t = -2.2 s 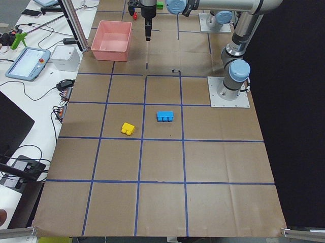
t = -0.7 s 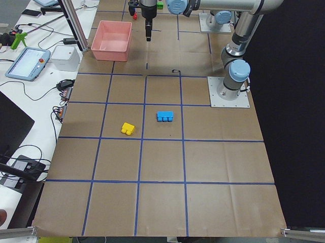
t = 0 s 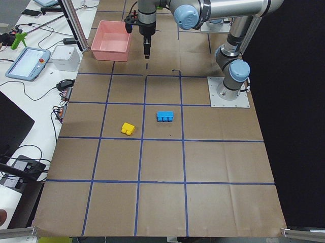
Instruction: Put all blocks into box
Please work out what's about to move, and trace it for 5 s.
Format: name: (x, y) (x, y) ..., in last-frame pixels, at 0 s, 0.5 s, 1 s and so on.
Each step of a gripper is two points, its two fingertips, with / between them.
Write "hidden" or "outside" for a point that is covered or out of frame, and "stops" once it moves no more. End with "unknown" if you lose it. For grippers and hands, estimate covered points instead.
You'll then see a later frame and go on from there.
blue block: (165, 116) (165, 116) (165, 116) (165, 116) (165, 116) (165, 116) (164, 116) (160, 115) (139, 93) (121, 70) (117, 55)
green block: (159, 6) (159, 6) (159, 6) (159, 6) (159, 6) (159, 6) (159, 6) hidden hidden (128, 0) hidden
robot's left gripper: (147, 58)/(148, 47) (155, 94)/(155, 79) (161, 107)/(160, 93) (162, 116)/(161, 103) (162, 121)/(161, 109) (163, 122)/(162, 110) (163, 121)/(162, 112) (157, 120)/(157, 112) (134, 101)/(135, 92) (115, 75)/(117, 67) (112, 61)/(113, 53)
robot's right gripper: outside outside outside (156, 5)/outside (158, 6)/(159, 0) (160, 7)/(160, 1) (160, 7)/(160, 4) outside outside (124, 6)/(125, 2) (112, 23)/(113, 19)

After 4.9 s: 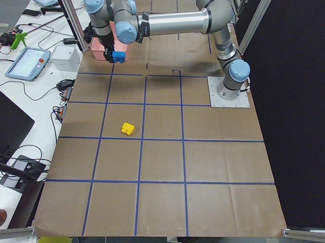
blue block: (117, 57) (117, 48) (117, 40) (118, 41) (118, 44) (119, 47) stops
robot's left gripper: (113, 63)/(114, 55) (112, 54)/(113, 47) (114, 46)/(114, 39) (115, 41)/(115, 35) (114, 42)/(113, 35) (111, 37)/(110, 27) (113, 49)/(115, 38) (120, 67)/(123, 55) (115, 102)/(121, 89) (114, 127)/(123, 114) (121, 133)/(129, 121)
robot's right gripper: (113, 20)/(114, 16) (110, 26)/(111, 22) (112, 21)/(113, 16) (123, 9)/(123, 3) (132, 9)/(133, 3) (132, 10)/(138, 5) (129, 11)/(138, 9) (130, 14)/(139, 11) (131, 17)/(140, 14) (132, 17)/(139, 14) (133, 15)/(137, 14)

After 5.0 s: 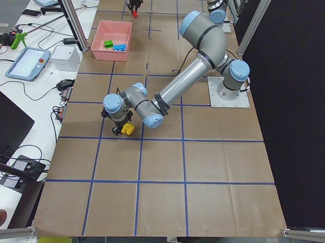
yellow block: (128, 129) (128, 129) (129, 130) (127, 128) (122, 123) (113, 90) (113, 56) (116, 40) (115, 40) hidden hidden
red block: (135, 14) (130, 6) (119, 13) (110, 27) (110, 43) hidden hidden (106, 49) stops
robot's left gripper: (121, 133)/(130, 121) (124, 133)/(132, 122) (125, 133)/(132, 122) (124, 132)/(130, 125) (117, 126)/(123, 119) (109, 95)/(114, 87) (110, 64)/(111, 56) (115, 44)/(113, 37) (115, 45)/(113, 39) (115, 45)/(112, 36) (117, 42)/(116, 32)
robot's right gripper: (133, 14)/(136, 13) (129, 6)/(133, 5) (116, 11)/(119, 10) (107, 25)/(110, 24) (105, 24)/(113, 22) (121, 15)/(125, 11) (148, 7)/(149, 1) (166, 1)/outside outside outside outside

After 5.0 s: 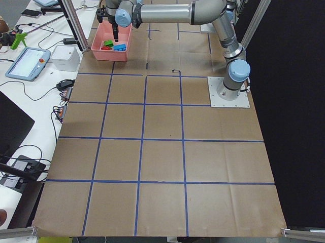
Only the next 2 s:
robot's left gripper: (117, 42)/(117, 32) (137, 47)/(138, 36) (149, 43)/(151, 34) (147, 42)/(149, 32) (148, 41)/(150, 30)

